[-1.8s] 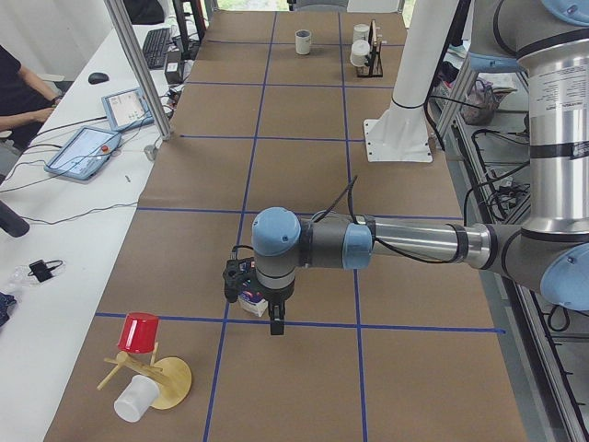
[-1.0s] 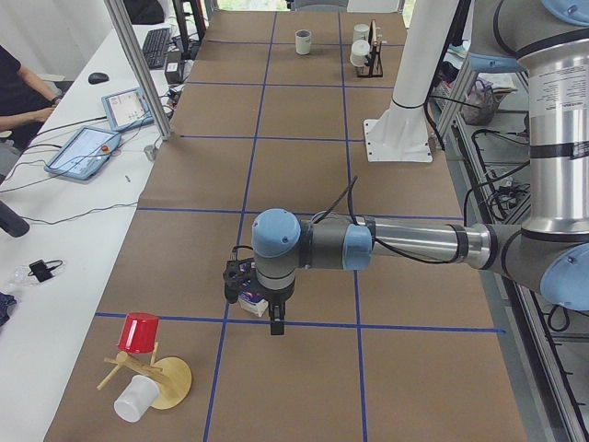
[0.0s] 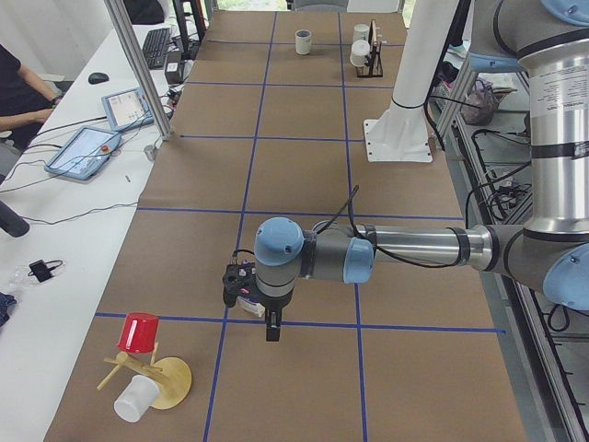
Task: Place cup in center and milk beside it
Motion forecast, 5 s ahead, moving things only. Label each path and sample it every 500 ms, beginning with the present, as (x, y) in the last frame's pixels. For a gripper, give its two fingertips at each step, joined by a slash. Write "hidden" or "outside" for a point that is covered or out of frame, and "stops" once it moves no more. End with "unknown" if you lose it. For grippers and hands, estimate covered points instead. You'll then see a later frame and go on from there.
white mug: (303, 42) (303, 42) (303, 42) (303, 42) (303, 42) (303, 42) (292, 39) (276, 41) (270, 72) (265, 97) (264, 106)
robot's left gripper: (272, 335)/(273, 300) (269, 332)/(271, 297) (267, 331)/(270, 296) (266, 330)/(269, 295) (265, 329)/(268, 294) (266, 330)/(268, 295) (266, 330)/(268, 295) (265, 332)/(268, 296) (263, 340)/(266, 305) stops
robot's right gripper: (291, 13)/(293, 7) (294, 26)/(293, 20) (297, 35)/(295, 29) (301, 37)/(299, 32) (306, 38)/(304, 33) (305, 39)/(305, 37) (299, 35)/(299, 35) (277, 33)/(277, 33) (268, 63)/(268, 63) (267, 93)/(267, 92) (263, 106)/(263, 105)

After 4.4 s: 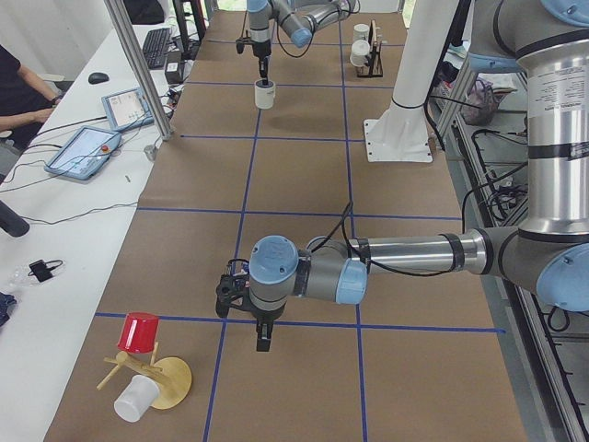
white mug: (265, 94) (264, 104) (263, 114) (262, 123) stops
robot's left gripper: (262, 343)/(265, 307) (263, 343)/(266, 307) (263, 343)/(266, 307) (263, 343)/(266, 308) (261, 339)/(263, 304) (248, 296)/(252, 264) (236, 298)/(252, 271) (229, 293)/(248, 268) (230, 281)/(247, 255) (234, 282)/(251, 257) (233, 287)/(250, 262)
robot's right gripper: (268, 86)/(268, 86) (263, 103)/(263, 102) (265, 113)/(265, 112) (264, 117)/(265, 115) (259, 111)/(262, 102) (256, 88)/(262, 79) (259, 77)/(265, 69) (261, 75)/(267, 66) stops

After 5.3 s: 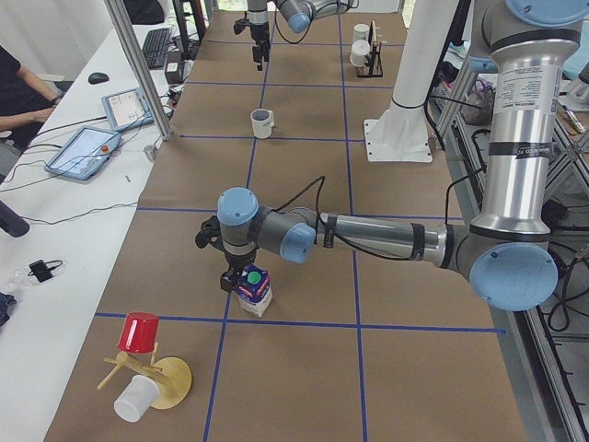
blue and white milk carton: (254, 292) (254, 292) (254, 290) (251, 268) (248, 240) (245, 180) (250, 144) (261, 129) stops
robot's left gripper: (233, 288)/(250, 263) (237, 288)/(254, 263) (240, 289)/(256, 266) (243, 280)/(252, 266) (234, 229)/(243, 215) (231, 159)/(233, 148) (249, 135)/(248, 125) (260, 119)/(259, 111) (262, 118)/(261, 110) (262, 117)/(261, 105) (254, 116)/(254, 98)
robot's right gripper: (263, 74)/(269, 66) (263, 74)/(268, 66) (263, 74)/(269, 66) (263, 74)/(269, 66) (265, 73)/(270, 65) (267, 69)/(272, 61) (268, 61)/(271, 53) (270, 53)/(271, 45) stops

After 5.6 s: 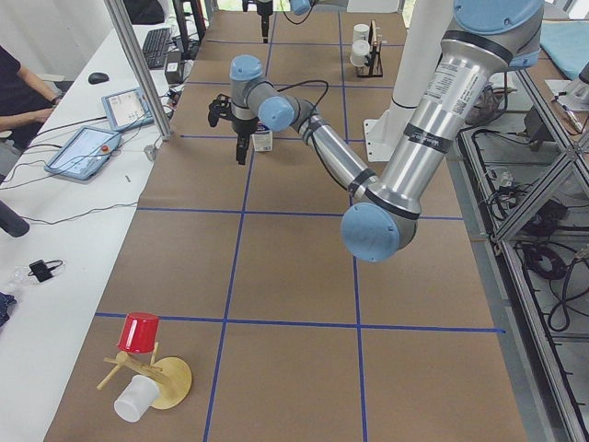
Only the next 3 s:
robot's left gripper: (241, 164)/(246, 144) (242, 225)/(250, 202) (245, 263)/(251, 237) (242, 301)/(245, 271) (249, 322)/(251, 288) (253, 328)/(254, 293) (253, 328)/(255, 294)
robot's right gripper: (268, 46)/(268, 36) (274, 35)/(275, 25) (282, 18)/(283, 10) (287, 16)/(288, 9) stops

